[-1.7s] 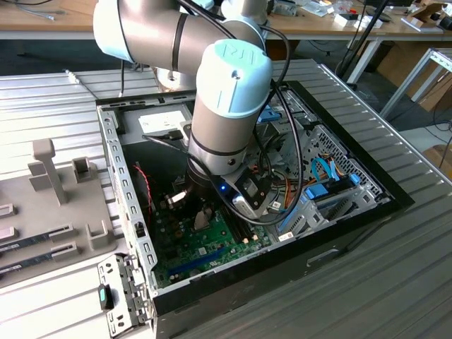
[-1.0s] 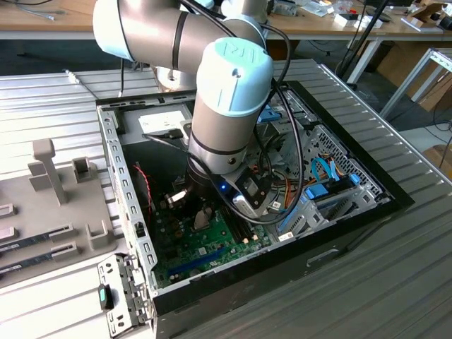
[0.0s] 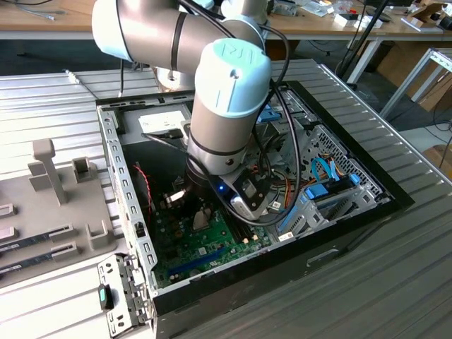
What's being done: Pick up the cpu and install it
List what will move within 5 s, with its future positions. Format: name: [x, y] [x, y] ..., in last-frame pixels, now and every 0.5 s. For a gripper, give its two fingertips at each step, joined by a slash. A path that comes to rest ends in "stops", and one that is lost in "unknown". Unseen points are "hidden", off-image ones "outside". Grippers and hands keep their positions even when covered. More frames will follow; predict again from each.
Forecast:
gripper: [207, 217]/[191, 222] [207, 217]/[190, 222] [206, 217]/[190, 222] [207, 218]/[190, 223] [207, 218]/[191, 222] [211, 216]/[188, 223] [211, 215]/[188, 222] [211, 213]/[189, 219] [212, 212]/[209, 213] [213, 207]/[213, 207] [215, 205]/[214, 205]

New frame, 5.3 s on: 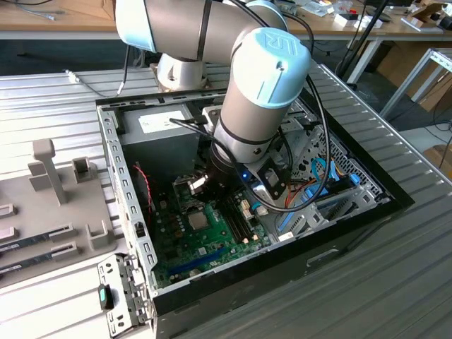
gripper: [215, 205]/[214, 205] [215, 205]/[214, 205] [214, 203]/[214, 203] [211, 197]/[211, 197] [212, 187]/[212, 187] [212, 187]/[211, 187] [210, 184]/[209, 184] [208, 178]/[207, 178] [207, 175]/[206, 175] stops

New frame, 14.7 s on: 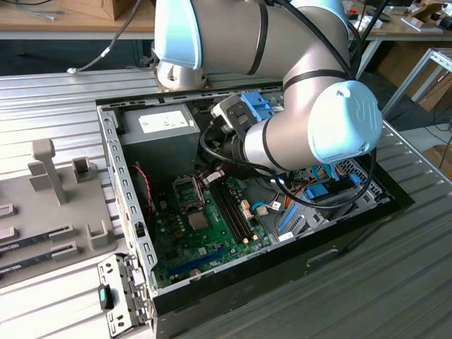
gripper: [207, 170]/[207, 171] [205, 170]/[204, 170] [206, 174]/[206, 174] [207, 176]/[206, 176] [207, 179]/[207, 179] [205, 176]/[205, 176] [202, 175]/[202, 175] [202, 175]/[202, 176] stops

